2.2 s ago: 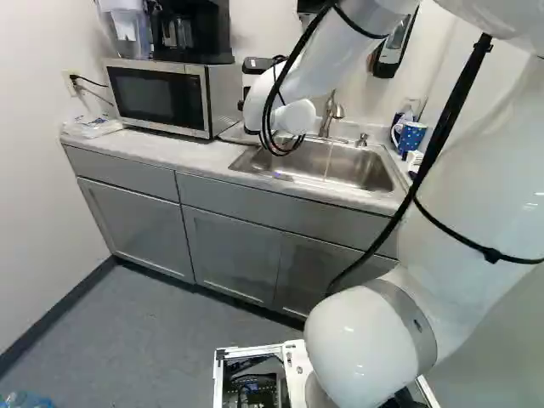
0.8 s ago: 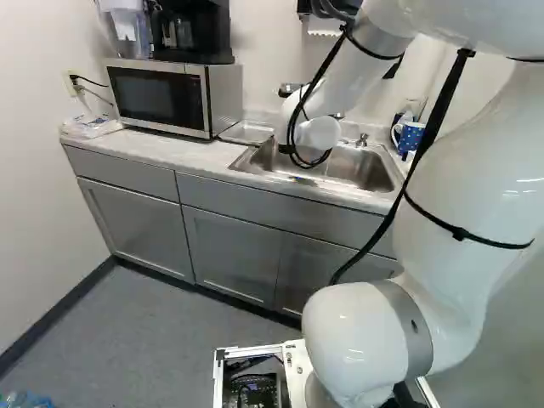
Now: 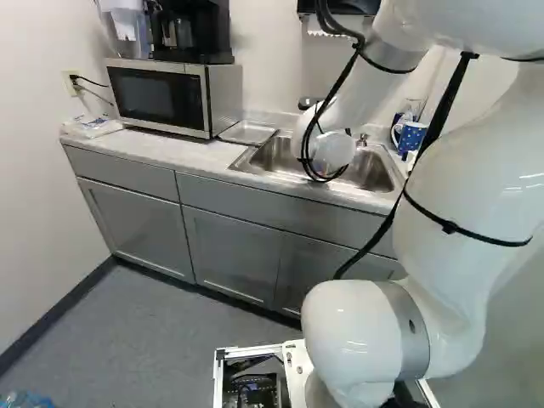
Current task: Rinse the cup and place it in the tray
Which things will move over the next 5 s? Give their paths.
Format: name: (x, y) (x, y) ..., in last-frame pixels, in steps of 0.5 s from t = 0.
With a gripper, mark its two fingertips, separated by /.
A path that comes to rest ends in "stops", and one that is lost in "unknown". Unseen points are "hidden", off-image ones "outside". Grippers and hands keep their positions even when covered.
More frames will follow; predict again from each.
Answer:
dark plastic cup: (309, 143) (320, 145) (330, 148) (336, 149) stops
black robot gripper: (299, 137)/(320, 139) (310, 139)/(332, 142) (321, 142)/(342, 144) (326, 143)/(348, 145) stops

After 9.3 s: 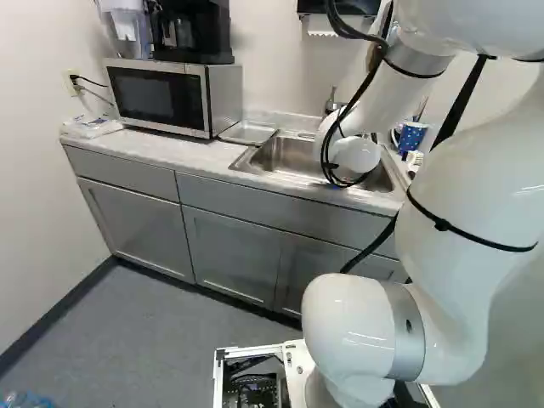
dark plastic cup: (336, 149) (330, 148) (323, 147) (315, 144) (303, 139) (296, 130) (294, 124) (292, 121) (290, 118) stops
black robot gripper: (326, 143)/(348, 145) (320, 142)/(341, 144) (314, 141)/(335, 143) (305, 139)/(326, 141) (293, 133)/(315, 135) (286, 124)/(308, 127) (285, 117)/(306, 120) (283, 113)/(304, 119) (282, 109)/(302, 117) (282, 106)/(301, 116) (285, 104)/(300, 119)

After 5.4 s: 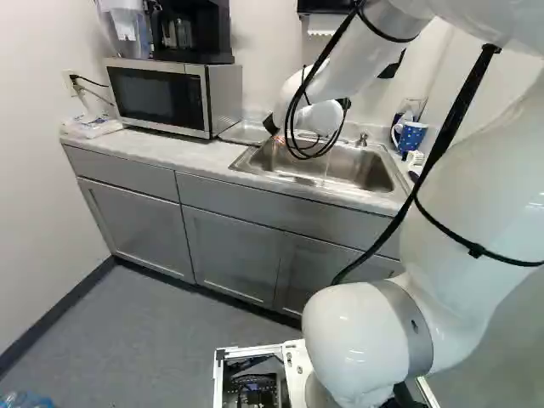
black robot gripper: (286, 103)/(298, 121) (289, 102)/(297, 122) (292, 102)/(294, 122) (294, 102)/(292, 122) (296, 103)/(289, 122) (296, 103)/(289, 122) (298, 105)/(286, 122) (298, 105)/(286, 122) (297, 103)/(288, 122) (294, 102)/(291, 122) (292, 102)/(293, 122)

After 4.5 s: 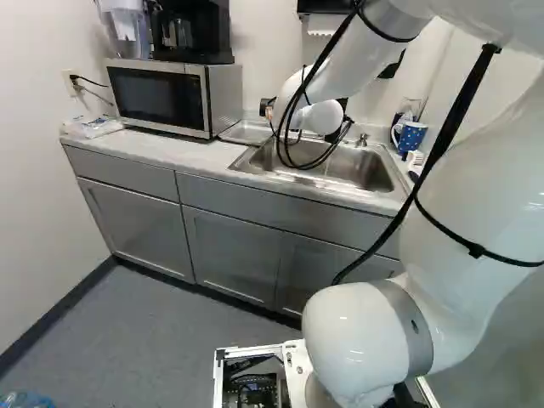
dark plastic cup: (287, 112) (287, 113) (287, 113) (287, 114) (288, 115) (288, 116) (287, 117) (286, 116) (275, 111) (264, 108) (261, 111)
black robot gripper: (294, 102)/(291, 122) (292, 102)/(293, 122) (289, 102)/(296, 121) (287, 102)/(298, 120) (284, 104)/(299, 118) (281, 106)/(301, 116) (279, 108)/(300, 114) (276, 110)/(298, 112) (265, 105)/(286, 108) (255, 103)/(275, 105) (252, 107)/(271, 109)

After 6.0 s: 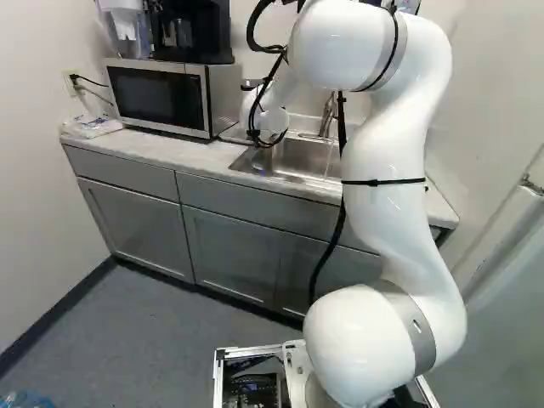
black robot gripper: (245, 114)/(263, 116) (243, 114)/(266, 116) (241, 114)/(269, 117) (239, 112)/(271, 116) (239, 104)/(272, 108) (239, 96)/(273, 99) (241, 88)/(275, 92) (245, 84)/(279, 87) (251, 81)/(287, 84) (260, 75)/(296, 78) (265, 71)/(302, 74)

